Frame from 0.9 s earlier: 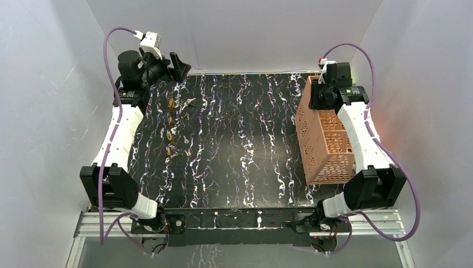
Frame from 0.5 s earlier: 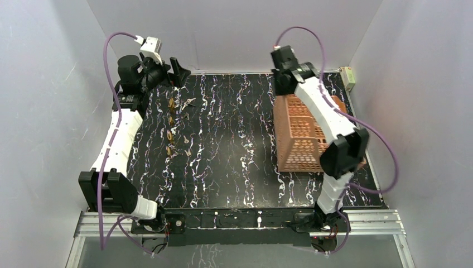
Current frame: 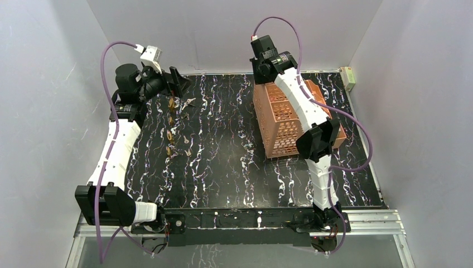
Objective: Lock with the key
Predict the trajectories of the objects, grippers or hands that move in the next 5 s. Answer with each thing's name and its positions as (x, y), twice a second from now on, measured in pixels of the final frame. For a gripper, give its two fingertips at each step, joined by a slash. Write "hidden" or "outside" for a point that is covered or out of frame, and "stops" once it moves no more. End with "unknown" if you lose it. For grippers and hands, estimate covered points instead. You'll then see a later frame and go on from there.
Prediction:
orange mesh desk organizer: (293, 118) (288, 105) (287, 104) (287, 104) (287, 100) (284, 96) (284, 95) (283, 95) (267, 97) (259, 92) (256, 90)
robot's left gripper: (174, 76)/(193, 81) (185, 88)/(201, 93) (197, 91)/(213, 98) (200, 94)/(217, 101) (197, 96)/(215, 104) (197, 96)/(214, 104) (197, 96)/(215, 104) (194, 96)/(213, 105) (188, 107)/(207, 113) (190, 123)/(208, 127) (190, 125)/(208, 128)
robot's right gripper: (259, 82)/(259, 82) (248, 59)/(263, 57) (292, 92)/(310, 91) (273, 126)/(289, 121) (263, 125)/(277, 116) (258, 119)/(270, 107) (274, 113)/(288, 102) (249, 106)/(254, 100) (211, 88)/(217, 83) (202, 77)/(215, 67) (243, 100)/(259, 86)

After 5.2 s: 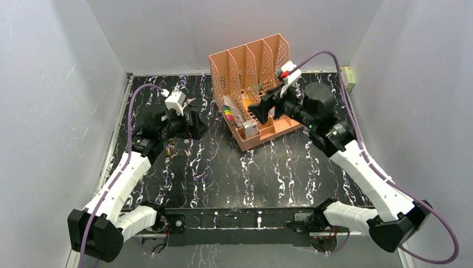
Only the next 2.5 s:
orange mesh desk organizer: (256, 90) (256, 90) (255, 86) (253, 76) stops
robot's left gripper: (190, 124)/(209, 127) (189, 119)/(207, 121) (189, 121)/(207, 121) (191, 122)/(209, 122) (187, 106)/(206, 109) (185, 101)/(205, 105)
robot's right gripper: (246, 107)/(263, 93) (256, 158)/(273, 153) (246, 143)/(262, 141) (232, 125)/(248, 123) (235, 118)/(251, 111) (262, 116)/(282, 111)

